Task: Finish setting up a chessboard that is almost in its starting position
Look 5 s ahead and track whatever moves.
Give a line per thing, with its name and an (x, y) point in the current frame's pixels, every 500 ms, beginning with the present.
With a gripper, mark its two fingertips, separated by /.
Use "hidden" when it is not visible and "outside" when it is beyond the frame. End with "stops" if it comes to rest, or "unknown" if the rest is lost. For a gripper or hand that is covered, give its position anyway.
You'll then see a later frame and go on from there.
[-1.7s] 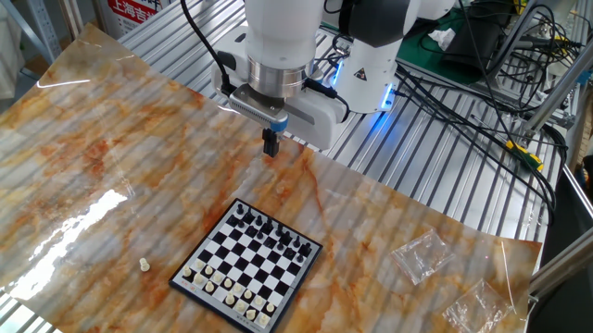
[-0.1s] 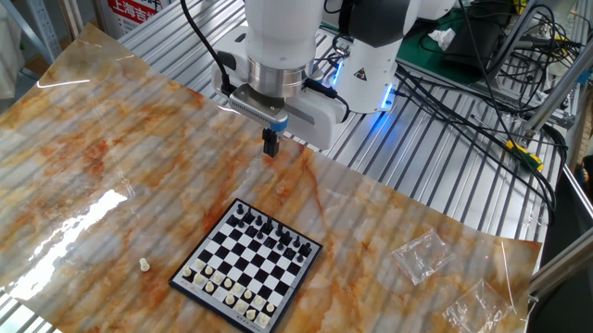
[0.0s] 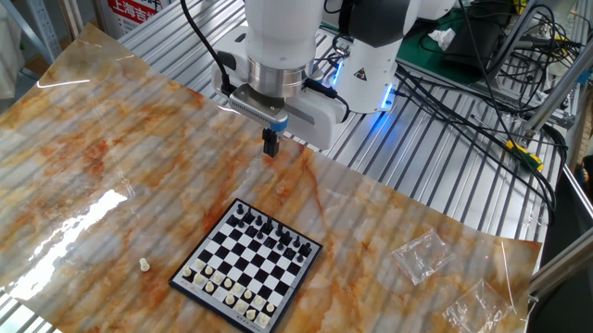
gripper: (270, 153)/(270, 153) (270, 153)/(270, 153) (270, 152)/(270, 152) (272, 153)/(272, 153) (272, 154)/(272, 154) (264, 163)/(264, 163) (260, 169)/(260, 169) (253, 177)/(253, 177) (254, 179)/(254, 179) (257, 175)/(257, 175) (261, 174)/(261, 174)

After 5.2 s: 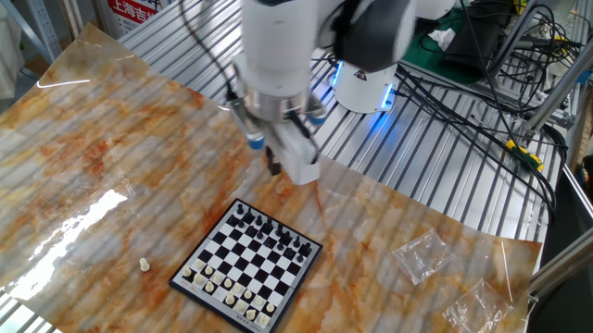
gripper: (268, 172)/(268, 172) (282, 167)/(282, 167) (283, 167)/(283, 167) (282, 167)/(282, 167) (282, 166)/(282, 166) (284, 166)/(284, 166) (286, 166)/(286, 166) (276, 174)/(276, 174) (235, 200)/(235, 200) (191, 218)/(191, 218) (158, 233)/(158, 233)

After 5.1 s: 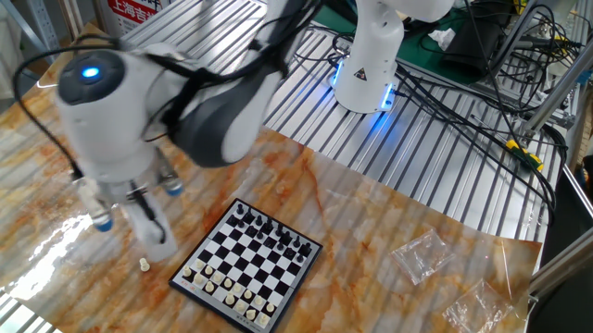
gripper: (145, 235)/(145, 235) (141, 238)/(141, 238) (142, 235)/(142, 235) (141, 235)/(141, 235) (141, 235)/(141, 235) (131, 243)/(131, 243) (133, 247)/(133, 247) (142, 251)/(142, 251) (145, 256)/(145, 256) stops

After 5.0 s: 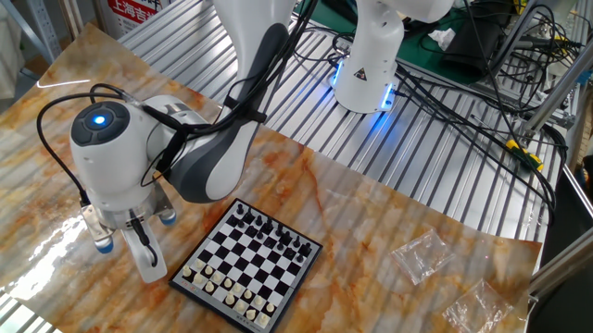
gripper: (143, 259)/(143, 259) (143, 260)/(143, 260) (143, 260)/(143, 260) (143, 260)/(143, 260) (143, 260)/(143, 260) (143, 260)/(143, 260) (143, 260)/(143, 260) (143, 260)/(143, 260) (143, 260)/(143, 260) (136, 246)/(151, 281) (137, 247)/(151, 283)

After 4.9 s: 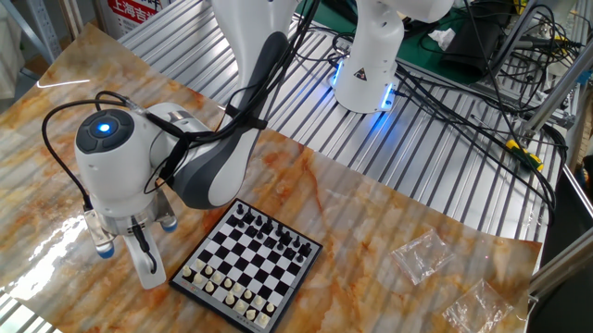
gripper: (137, 247)/(152, 282) (136, 247)/(152, 283) (136, 247)/(152, 282) (136, 247)/(152, 282) (136, 247)/(152, 282) (143, 264)/(143, 264) (143, 263)/(143, 263) (145, 263)/(145, 263) (149, 266)/(149, 266) (156, 271)/(156, 271) (170, 276)/(170, 276)

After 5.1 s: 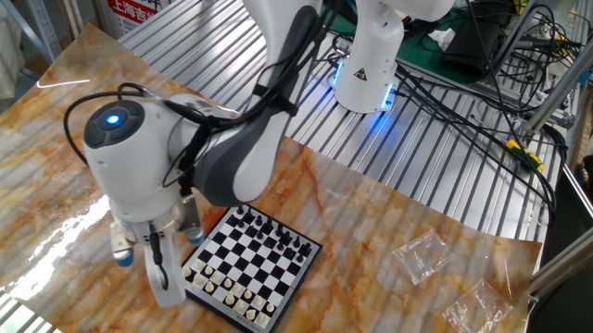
gripper: (176, 278)/(176, 278) (191, 282)/(191, 282) (191, 285)/(191, 285) (191, 285)/(191, 285) (191, 285)/(191, 285) (196, 285)/(196, 286) (212, 294)/(212, 294) (216, 294)/(216, 294) stops

